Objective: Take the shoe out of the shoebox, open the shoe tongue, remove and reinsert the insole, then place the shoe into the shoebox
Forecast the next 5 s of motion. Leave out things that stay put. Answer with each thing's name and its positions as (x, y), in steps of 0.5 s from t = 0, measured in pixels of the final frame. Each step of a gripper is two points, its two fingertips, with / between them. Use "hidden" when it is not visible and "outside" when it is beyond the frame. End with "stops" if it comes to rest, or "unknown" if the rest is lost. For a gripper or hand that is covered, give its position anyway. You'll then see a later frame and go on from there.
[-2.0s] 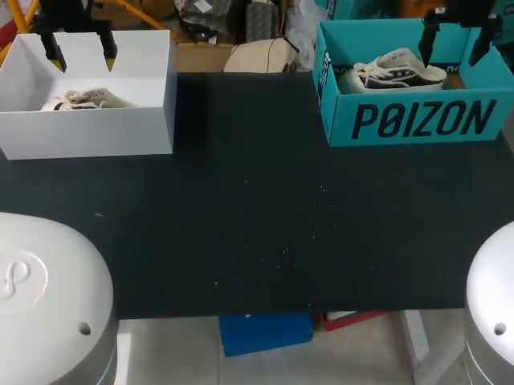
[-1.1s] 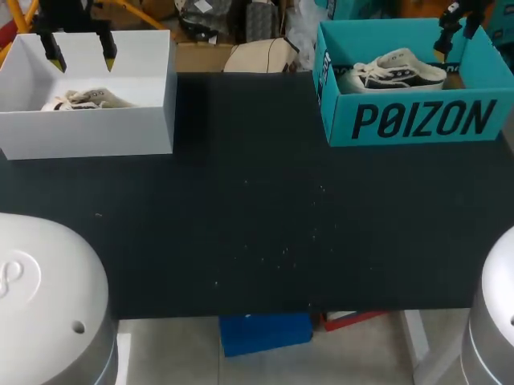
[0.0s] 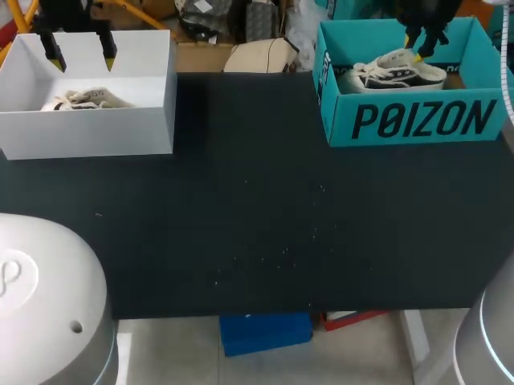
black and white canvas sneaker: (392, 79) (392, 79) (392, 79) (392, 79) (392, 79) (392, 79) (394, 75) (400, 58) (403, 37) (383, 49) (347, 81)
robot's right gripper: (415, 61)/(409, 51) (413, 69)/(406, 58) (407, 78)/(403, 69) (400, 90)/(395, 81) (401, 94)/(397, 85) (398, 93)/(396, 88) (401, 85)/(401, 84) (406, 71)/(406, 70) (410, 48)/(410, 47) (417, 24)/(417, 23) (389, 46)/(388, 45)

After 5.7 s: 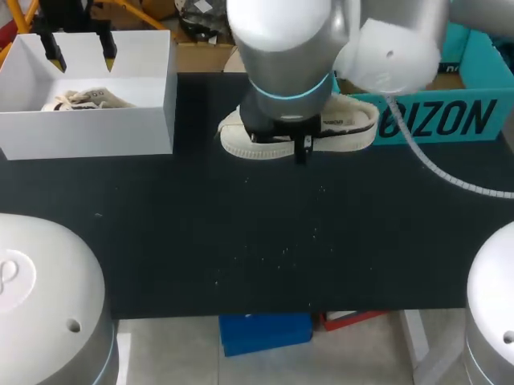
black and white canvas sneaker: (298, 128) (281, 155) (264, 182) (257, 196) (258, 201) stops
robot's right gripper: (303, 143)/(303, 142) (278, 182)/(278, 181) (259, 205)/(259, 204) (258, 215)/(260, 204) (252, 206)/(257, 166) (282, 196)/(281, 156) (302, 201)/(303, 160) (305, 201)/(305, 160) (311, 202)/(314, 164) (318, 203)/(325, 167) (308, 216)/(318, 184)

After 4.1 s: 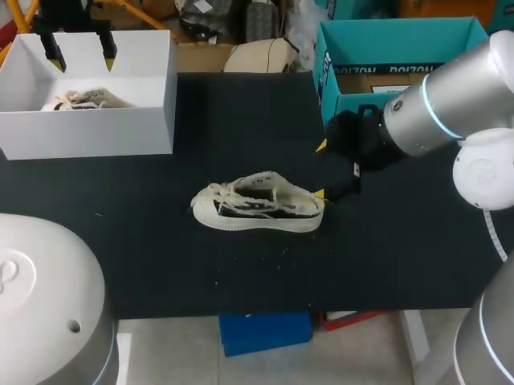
robot's left gripper: (65, 68)/(107, 69) (65, 68)/(107, 69) (65, 68)/(107, 69) (65, 68)/(107, 69) (65, 68)/(107, 69) (65, 68)/(107, 69) (74, 60)/(117, 59) (113, 85)/(158, 84) (156, 127)/(201, 130) (158, 130)/(203, 134) (169, 138)/(213, 143)
robot's right gripper: (314, 196)/(317, 158) (316, 207)/(324, 172) (307, 217)/(317, 186) (303, 222)/(312, 192) (297, 225)/(306, 196) (296, 227)/(302, 200) stops

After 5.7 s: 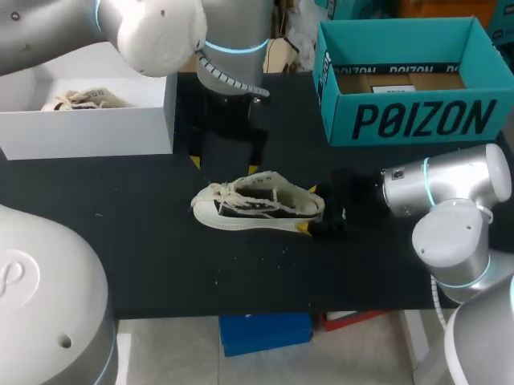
robot's left gripper: (201, 164)/(245, 171) (225, 177)/(266, 187) (238, 184)/(277, 196) (239, 185)/(275, 202) (247, 189)/(263, 198) (254, 191)/(255, 192) (246, 180)/(247, 180) (217, 180)/(218, 180) (177, 177)/(203, 188) (158, 188)/(196, 200) (158, 185)/(197, 197)

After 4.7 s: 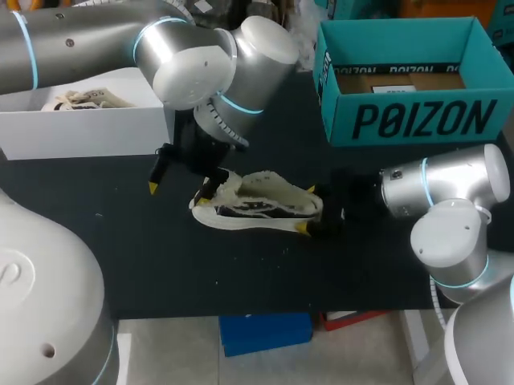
robot's left gripper: (154, 190)/(192, 202) (170, 172)/(205, 185) (222, 168)/(227, 172) (239, 170)/(239, 170) (240, 168)/(240, 168) (260, 164)/(260, 164) (256, 176)/(256, 176) (262, 185)/(262, 185) (272, 201)/(272, 201) (274, 214)/(274, 214) (273, 222)/(273, 222)

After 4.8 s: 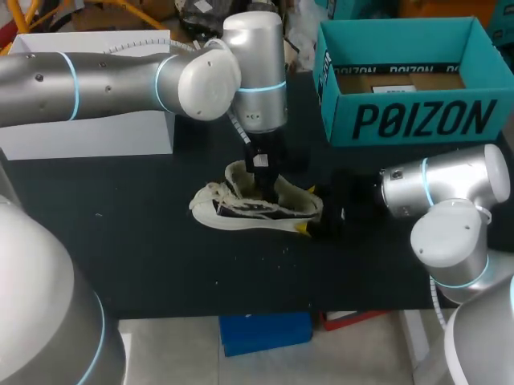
robot's left gripper: (273, 220)/(273, 220) (275, 223)/(275, 223) (276, 220)/(273, 228) (271, 216)/(269, 224) (268, 216)/(267, 227) (265, 211)/(264, 224) (263, 199)/(263, 213) (262, 197)/(262, 210) (267, 206)/(267, 208) (271, 211)/(271, 212) (270, 206)/(270, 207)

